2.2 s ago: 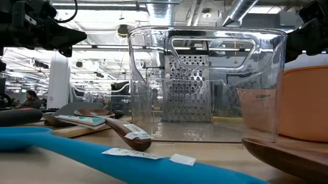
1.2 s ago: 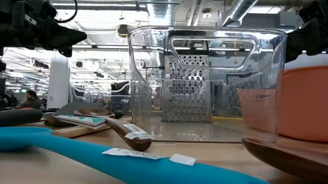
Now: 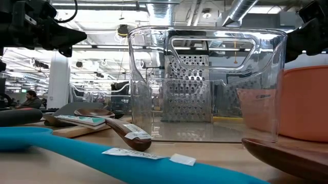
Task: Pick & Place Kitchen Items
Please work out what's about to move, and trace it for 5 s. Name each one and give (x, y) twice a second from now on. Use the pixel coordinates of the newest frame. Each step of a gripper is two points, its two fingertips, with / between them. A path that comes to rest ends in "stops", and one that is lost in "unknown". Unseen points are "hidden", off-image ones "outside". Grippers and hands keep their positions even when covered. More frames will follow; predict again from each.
robot's left gripper: (86, 37)/(86, 36) (86, 37)/(86, 36) (86, 37)/(86, 36) (86, 37)/(86, 36) (86, 36)/(86, 36) (86, 35)/(86, 35) (86, 34)/(86, 34) (86, 34)/(86, 33) (86, 33)/(86, 33) (86, 33)/(86, 32) (86, 22)/(86, 22)
robot's right gripper: (272, 42)/(272, 42) (272, 42)/(272, 42) (272, 42)/(272, 42) (272, 42)/(272, 42) (272, 42)/(272, 42) (272, 42)/(272, 42) (272, 42)/(272, 42) (272, 42)/(272, 42) (272, 42)/(272, 42) (272, 42)/(272, 42) (271, 34)/(271, 34)

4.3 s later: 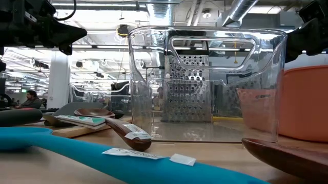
robot's left gripper: (86, 33)/(86, 33) (86, 25)/(86, 24) (85, 19)/(85, 19) (85, 12)/(85, 12) (87, 16)/(87, 15) (90, 20)/(90, 19) stops
robot's right gripper: (272, 42)/(272, 42) (271, 40)/(271, 40) (271, 25)/(271, 25) (265, 25)/(265, 25) (264, 21)/(264, 21) (266, 13)/(266, 13) (267, 8)/(267, 8) (267, 0)/(267, 0) (248, 9)/(248, 9) (239, 16)/(239, 16) (232, 21)/(232, 21)

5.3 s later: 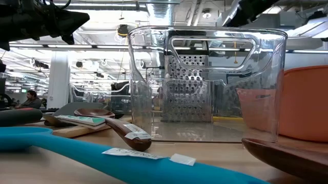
robot's right gripper: (224, 31)/(224, 31) (228, 51)/(228, 51) (240, 75)/(240, 75) (237, 85)/(237, 85) (229, 85)/(229, 85) (233, 100)/(233, 100) (230, 100)/(230, 100) (227, 100)/(227, 100) (225, 100)/(227, 100) (223, 99)/(225, 99) (220, 98)/(222, 98)

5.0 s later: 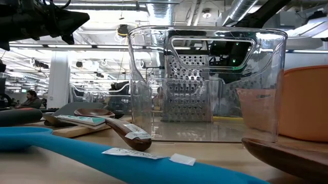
black spatula: hidden hidden hidden hidden hidden hidden hidden hidden hidden (221, 81) (225, 58)
robot's right gripper: (220, 98)/(222, 98) (218, 99)/(220, 99) (226, 108)/(227, 107) (225, 116)/(227, 115) (225, 122)/(226, 121) (223, 118)/(223, 117) (225, 118)/(225, 118) (223, 111)/(223, 111) (219, 99)/(219, 99) (210, 79)/(210, 79) (210, 47)/(211, 47)

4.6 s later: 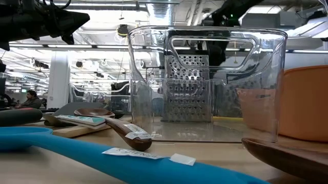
black spatula: (221, 81) (226, 52) (231, 24) (228, 16) (223, 4) (205, 15) (177, 32) (168, 49) (158, 67) (159, 74) (162, 77)
clear plastic bin: (207, 83) (207, 83) (207, 83) (207, 83) (207, 83) (207, 83) (207, 83) (212, 84) (216, 84) stops
robot's left gripper: (90, 18)/(89, 18) (90, 18)/(89, 17) (90, 18)/(89, 18) (90, 18)/(89, 17) (90, 18)/(89, 17) (91, 20)/(91, 20) (89, 19)/(89, 18) (90, 20)/(90, 19) (91, 22)/(90, 21) stops
robot's right gripper: (207, 74)/(208, 74) (212, 40)/(213, 40) (211, 23)/(212, 24) (203, 13)/(204, 16) outside outside outside (133, 6)/(130, 8) (145, 59)/(141, 59) (153, 69)/(149, 70) (156, 69)/(149, 71)

